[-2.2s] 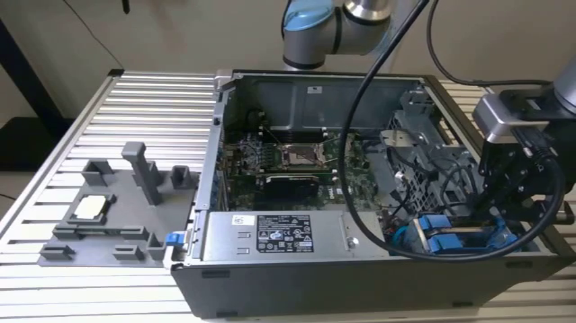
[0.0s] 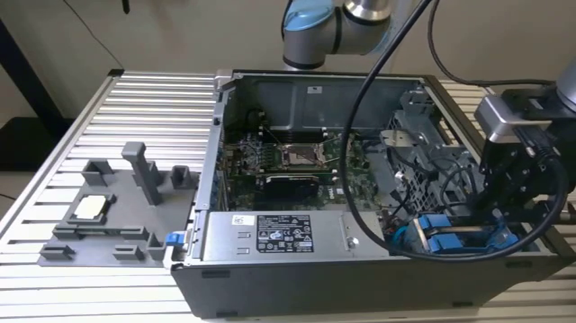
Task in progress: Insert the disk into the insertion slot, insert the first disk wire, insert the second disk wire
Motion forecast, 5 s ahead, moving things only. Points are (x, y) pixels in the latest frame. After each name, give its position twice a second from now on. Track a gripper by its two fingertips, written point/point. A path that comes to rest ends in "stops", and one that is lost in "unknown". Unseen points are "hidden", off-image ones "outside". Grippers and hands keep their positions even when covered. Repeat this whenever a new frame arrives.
gripper: (479, 205)/(485, 216) (485, 198)/(491, 209) (492, 191)/(498, 202) (501, 181)/(508, 193) (504, 178)/(511, 190) (502, 176)/(509, 188) (495, 167)/(502, 178) (489, 159)/(495, 170) (486, 159)/(493, 169) (474, 159)/(480, 169) (458, 160)/(463, 170)

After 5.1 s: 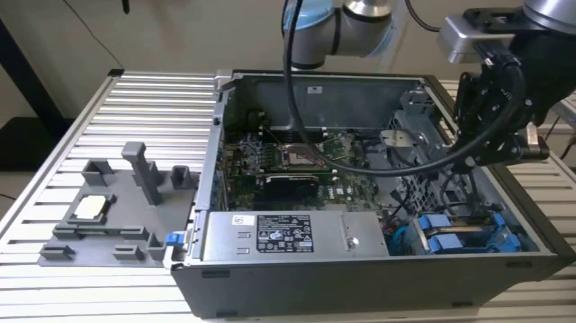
gripper: (455, 160)/(460, 170) (440, 160)/(445, 171) (437, 161)/(442, 172) (435, 161)/(440, 171) (435, 164)/(441, 174) (432, 166)/(438, 175) (427, 166)/(433, 176) (425, 168)/(431, 177) stops

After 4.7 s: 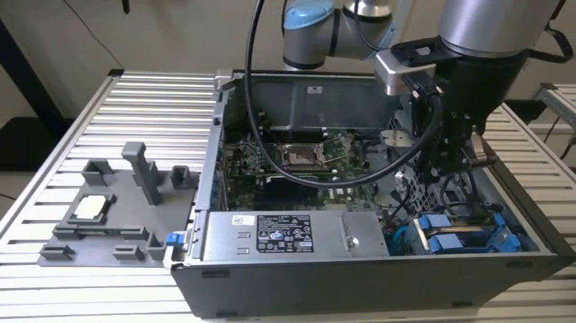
black disk wire: (410, 162) (410, 162) (410, 162) (410, 162) (410, 162) (411, 162) (413, 162) (416, 163) (420, 164) (424, 165) (428, 166)
gripper: (424, 170)/(430, 180) (423, 171)/(429, 181) (423, 172)/(429, 181) (425, 174)/(427, 178) (425, 175)/(427, 178) (426, 176)/(428, 179) (431, 182)/(433, 185) (437, 189)/(440, 192) (444, 194)/(447, 197) (453, 196)/(455, 200) (461, 199)/(464, 203)

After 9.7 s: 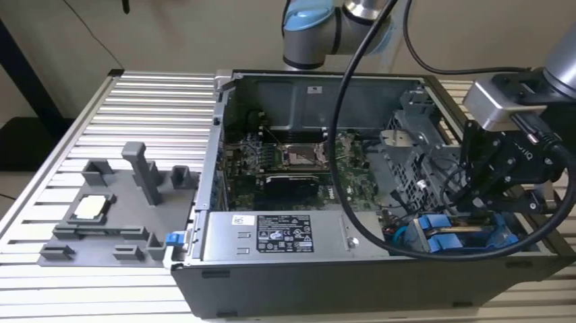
gripper: (461, 201)/(464, 206) (461, 201)/(463, 205) (462, 203)/(465, 207) (462, 204)/(464, 209) (461, 206)/(464, 210) (461, 206)/(463, 210) (461, 207)/(463, 211) (461, 208)/(463, 212) (460, 209)/(462, 213) (459, 210)/(462, 215) (460, 208)/(465, 217)

